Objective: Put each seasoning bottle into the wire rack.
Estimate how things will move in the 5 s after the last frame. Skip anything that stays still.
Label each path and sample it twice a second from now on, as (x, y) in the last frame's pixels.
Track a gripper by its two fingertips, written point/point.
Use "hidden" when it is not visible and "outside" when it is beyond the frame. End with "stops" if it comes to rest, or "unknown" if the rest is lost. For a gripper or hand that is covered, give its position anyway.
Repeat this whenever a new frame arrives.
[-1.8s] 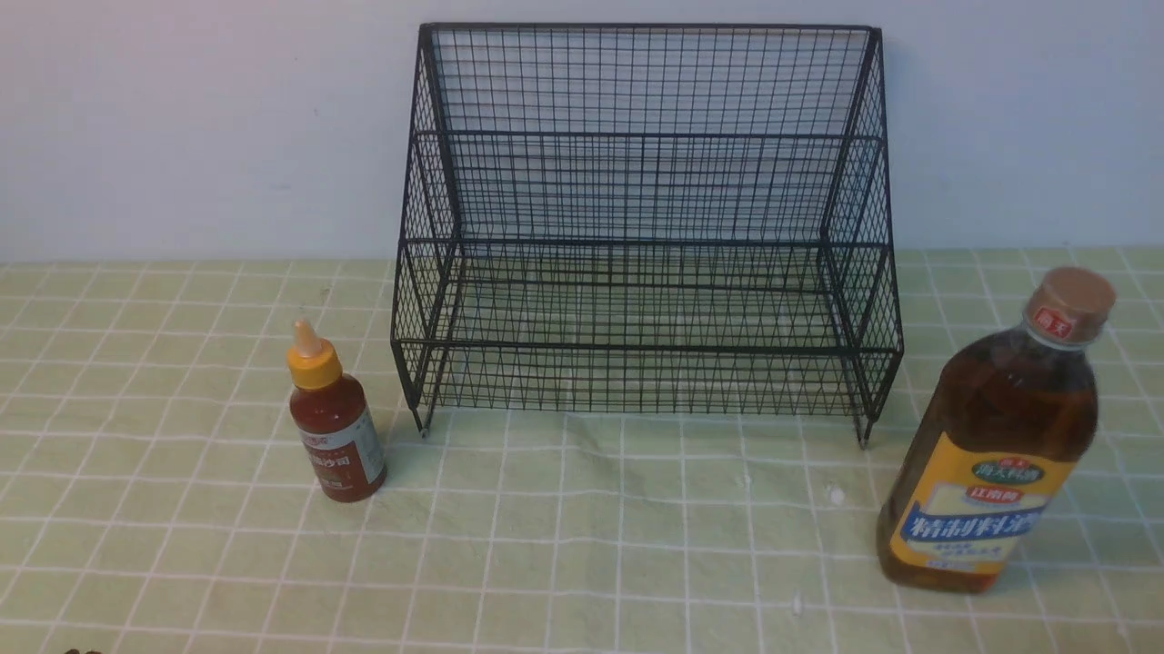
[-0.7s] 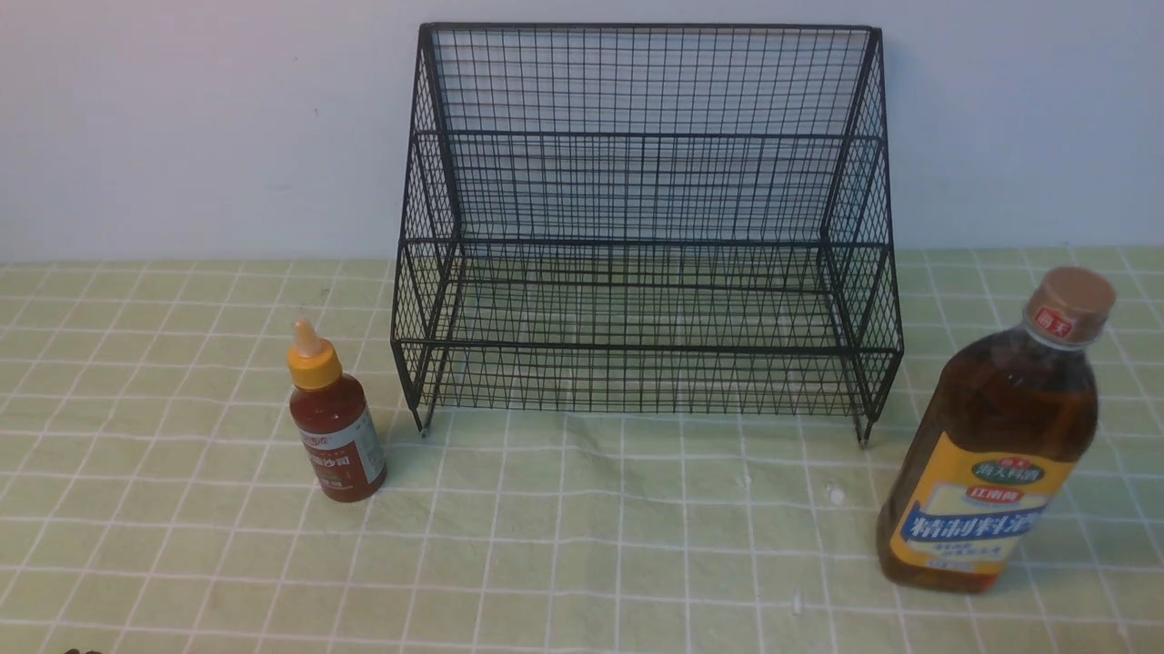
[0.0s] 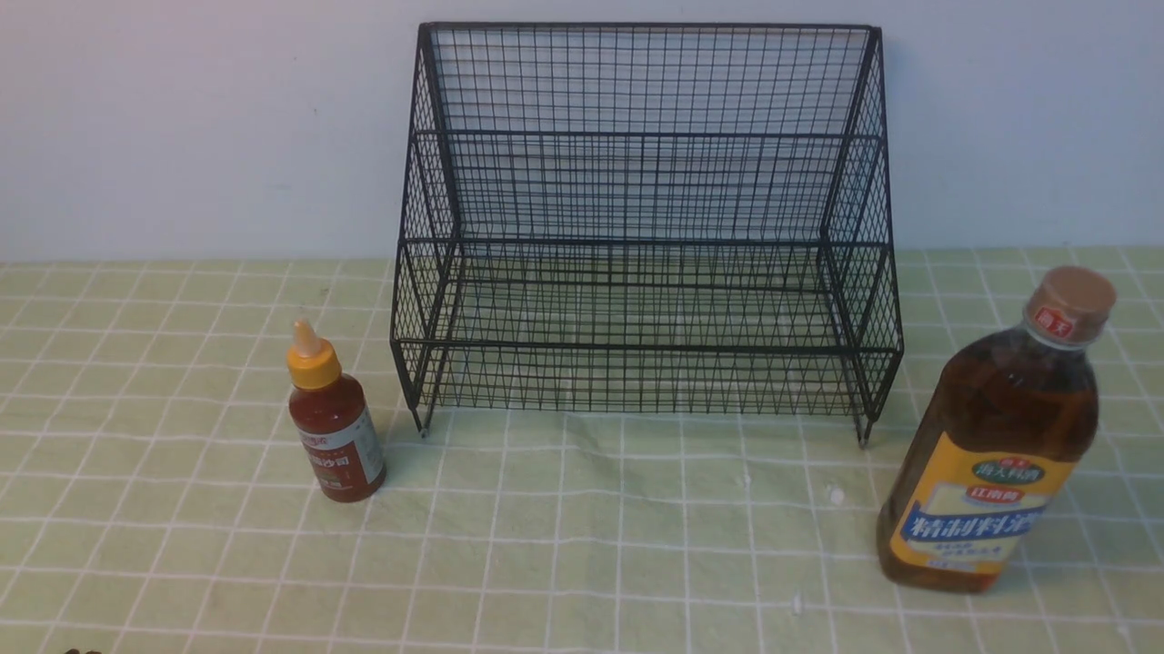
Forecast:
large cooking wine bottle: (995, 441) (995, 441) (995, 441) (995, 441) (995, 441) (997, 440) (1015, 327) (968, 204) (910, 116) (839, 120) (819, 173)
robot's right gripper: outside outside (1129, 220)/outside (1017, 301)/(1115, 293) (1010, 371)/(1107, 365) (1031, 371)/(1097, 364) (1087, 229)/(1155, 219) outside outside outside (827, 88)/(874, 83)

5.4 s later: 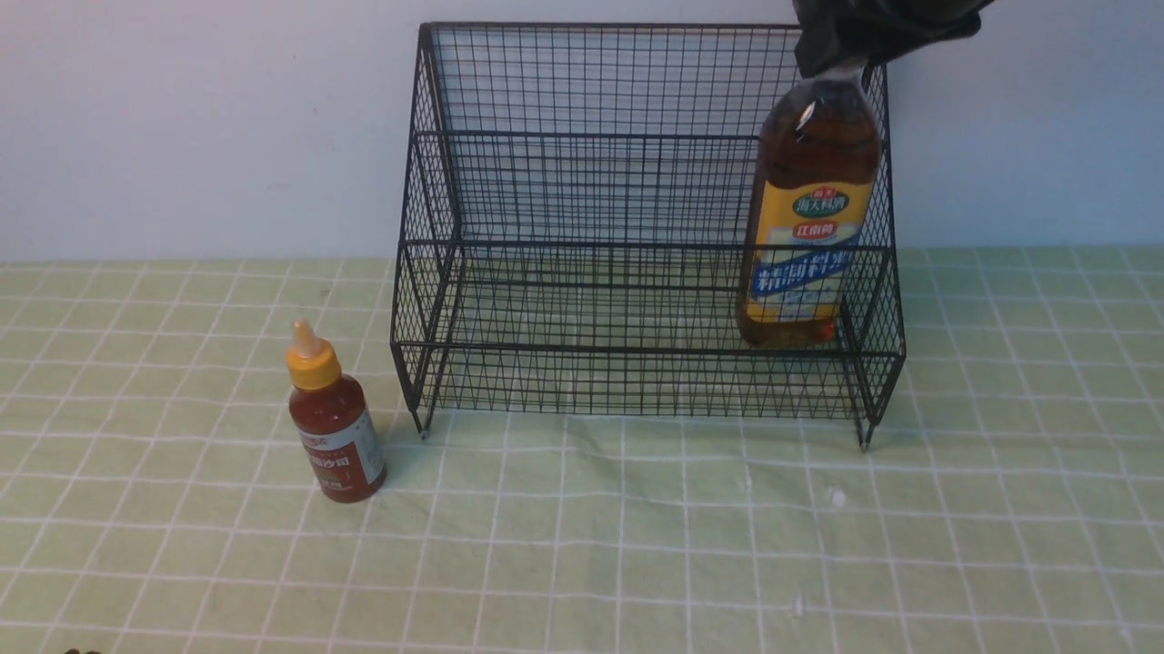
robot's left gripper: outside outside outside outside outside outside outside outside outside outside/(9, 384) (200, 306)/(282, 312)
robot's right gripper: (819, 74)/(876, 69) outside outside outside outside outside stops

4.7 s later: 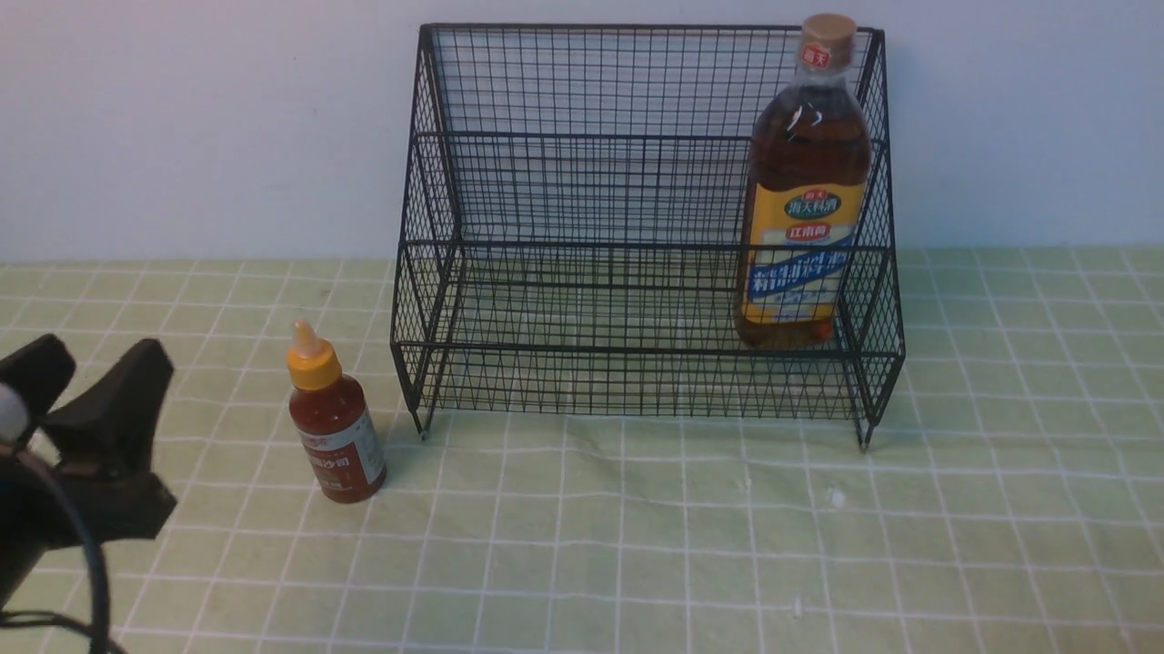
small red sauce bottle: (335, 421) (335, 421) (335, 421) (287, 265) (324, 190) (489, 240) (496, 261) (504, 299) (507, 320) stops
robot's left gripper: (75, 347)/(155, 349) (247, 306)/(323, 310) (298, 338)/(343, 340) (253, 266)/(294, 271) (334, 23)/(380, 35) (471, 125)/(508, 135) (490, 139)/(525, 153) (498, 199)/(531, 210) (478, 222)/(520, 232) (342, 183)/(355, 187) (45, 541)/(45, 541)

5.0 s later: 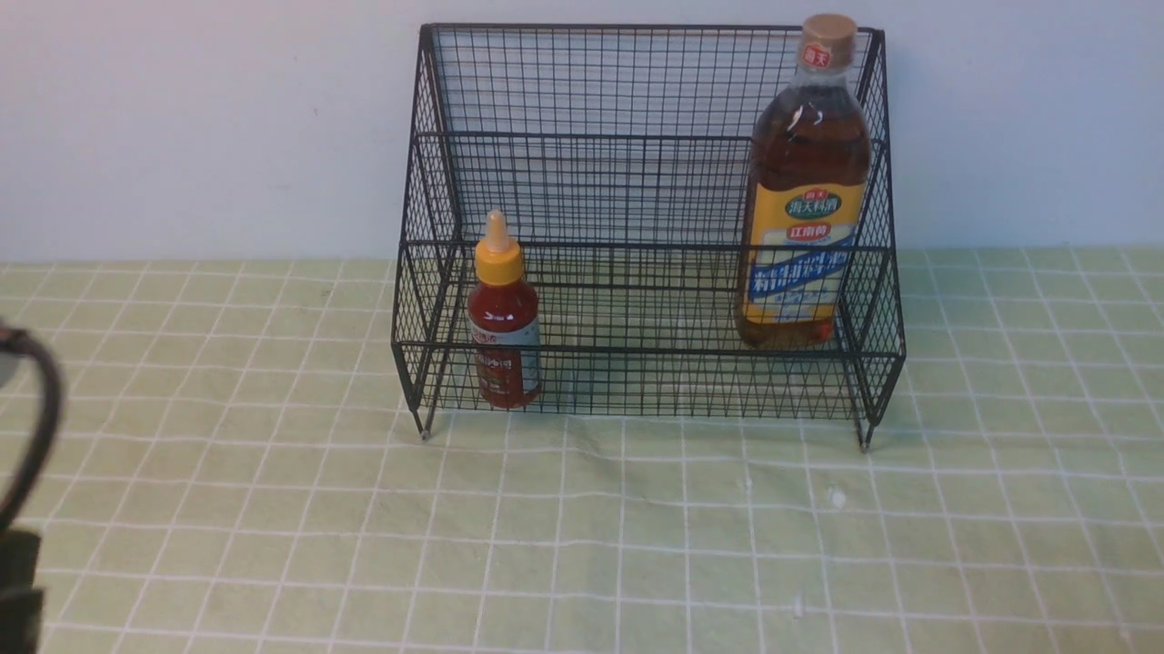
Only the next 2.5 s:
robot's left gripper: (45, 541)/(45, 541) outside outside outside outside outside

